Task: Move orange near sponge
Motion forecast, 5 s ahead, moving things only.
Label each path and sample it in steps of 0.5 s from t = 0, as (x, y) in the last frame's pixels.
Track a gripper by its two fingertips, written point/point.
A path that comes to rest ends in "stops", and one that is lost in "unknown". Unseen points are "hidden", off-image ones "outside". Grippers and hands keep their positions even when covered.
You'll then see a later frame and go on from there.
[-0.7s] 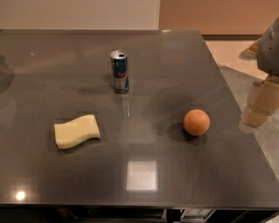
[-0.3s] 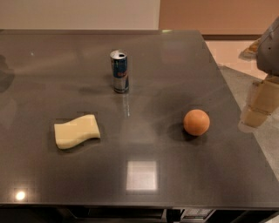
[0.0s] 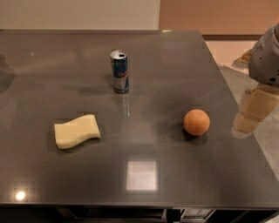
orange: (197, 122) (197, 122) (197, 122) (197, 122) (197, 122) (196, 123) (195, 124) (190, 123) (173, 115) (154, 110) (141, 113)
robot gripper: (238, 135)/(234, 65) (227, 146)/(222, 79) (218, 151)/(213, 88) (210, 153)/(206, 93) (204, 152)/(201, 95) (198, 142)/(195, 107) (195, 138)/(192, 111) (190, 135)/(187, 110) (172, 127)/(170, 101) (154, 122)/(151, 97) (141, 125)/(137, 100)

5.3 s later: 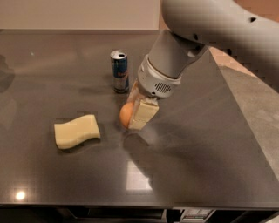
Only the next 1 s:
orange: (133, 115) (124, 118) (118, 121)
robot gripper: (133, 128)/(129, 102) (124, 131)/(120, 106) (119, 134)/(114, 108)

